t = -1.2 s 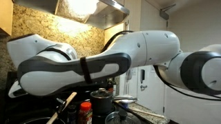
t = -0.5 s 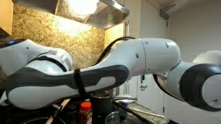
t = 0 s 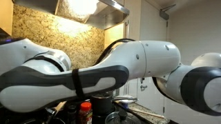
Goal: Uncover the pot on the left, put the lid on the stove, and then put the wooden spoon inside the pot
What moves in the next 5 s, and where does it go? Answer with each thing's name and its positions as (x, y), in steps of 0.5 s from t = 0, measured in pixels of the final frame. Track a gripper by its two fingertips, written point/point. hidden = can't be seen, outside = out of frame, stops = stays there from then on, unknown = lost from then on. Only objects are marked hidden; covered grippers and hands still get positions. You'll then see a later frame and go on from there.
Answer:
gripper: (44, 123)/outside outside (39, 109)/(58, 112) (36, 98)/(52, 104) (34, 98)/(50, 106) (20, 97)/(31, 109) (15, 104)/(17, 122) (26, 99)/(26, 116) (45, 95)/(36, 111) (56, 91)/(42, 106) (66, 90)/(54, 104)

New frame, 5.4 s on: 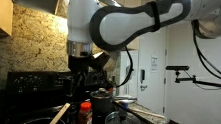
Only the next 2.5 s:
gripper: (82, 87)/(71, 99) (106, 95)/(94, 106) (130, 85)/(123, 92) (136, 79)/(130, 83) (142, 76)/(137, 79) (148, 74)/(143, 74)

